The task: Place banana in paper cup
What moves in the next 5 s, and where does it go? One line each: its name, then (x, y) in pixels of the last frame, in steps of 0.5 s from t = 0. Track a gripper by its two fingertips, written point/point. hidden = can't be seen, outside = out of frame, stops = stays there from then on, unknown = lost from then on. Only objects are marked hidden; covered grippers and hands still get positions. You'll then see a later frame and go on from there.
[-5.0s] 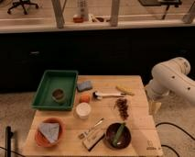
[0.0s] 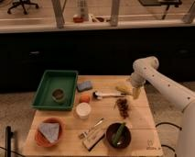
robot's right gripper: (135, 99)/(128, 83) (134, 100)/(127, 85) (134, 101)/(127, 86) (134, 102)/(127, 88) (135, 103)/(128, 88) (136, 104)/(129, 89) (137, 104)/(129, 90) (137, 105)/(130, 90) (138, 105)/(130, 91) stops

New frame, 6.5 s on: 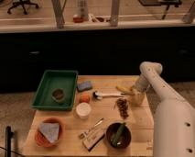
yellow banana: (125, 90) (125, 90) (125, 90) (125, 90) (125, 90) (125, 91) (128, 92) stops
robot's right gripper: (140, 106)/(132, 93) (140, 106)/(132, 93) (139, 105)/(132, 93) (140, 106)/(132, 92) (139, 105)/(132, 94) (137, 101)/(134, 96) (140, 104)/(132, 91) (139, 103)/(130, 88) (138, 103)/(127, 88) (135, 102)/(124, 89) (130, 98)/(127, 95)

